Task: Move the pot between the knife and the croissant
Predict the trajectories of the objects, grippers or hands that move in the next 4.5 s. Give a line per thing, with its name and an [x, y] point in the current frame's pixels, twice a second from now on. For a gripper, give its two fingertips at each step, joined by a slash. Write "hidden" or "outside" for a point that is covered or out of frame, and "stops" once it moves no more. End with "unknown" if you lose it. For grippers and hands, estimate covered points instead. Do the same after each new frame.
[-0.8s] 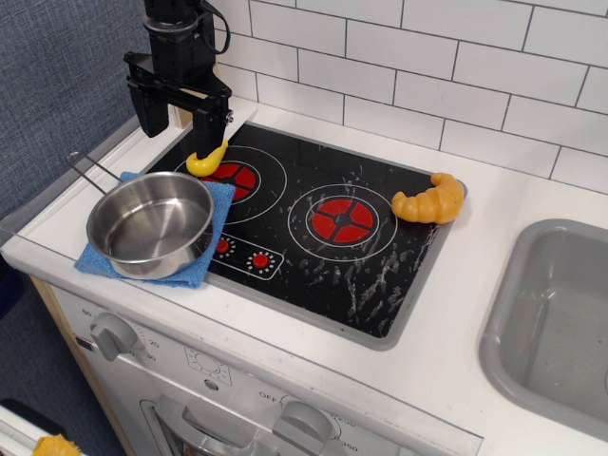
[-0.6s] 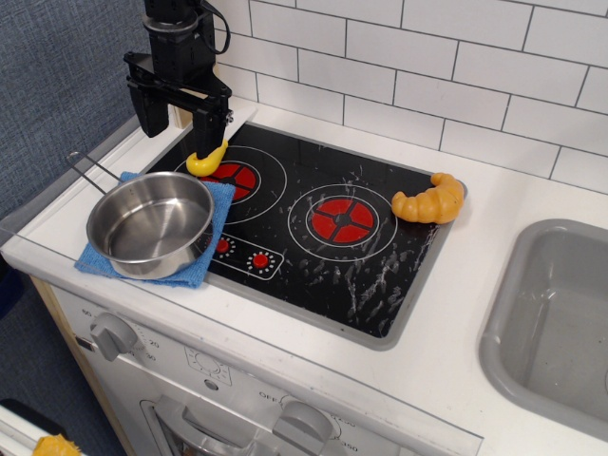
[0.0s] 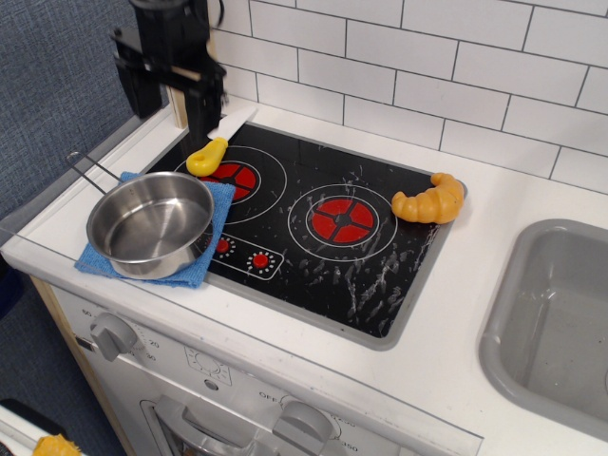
silver metal pot: [150, 224] [150, 224] [150, 226] [150, 226] [142, 218] [199, 170] [285, 134] [314, 156] [323, 161] [327, 162]
black robot gripper: [146, 116]/[201, 138] [144, 189]/[204, 219] [159, 239]/[212, 269] [173, 259]/[203, 284] [171, 245]/[190, 260] [233, 197]/[247, 207] [318, 166]/[332, 176] [342, 188]/[355, 198] [345, 185]/[367, 202] [320, 138]/[368, 169]

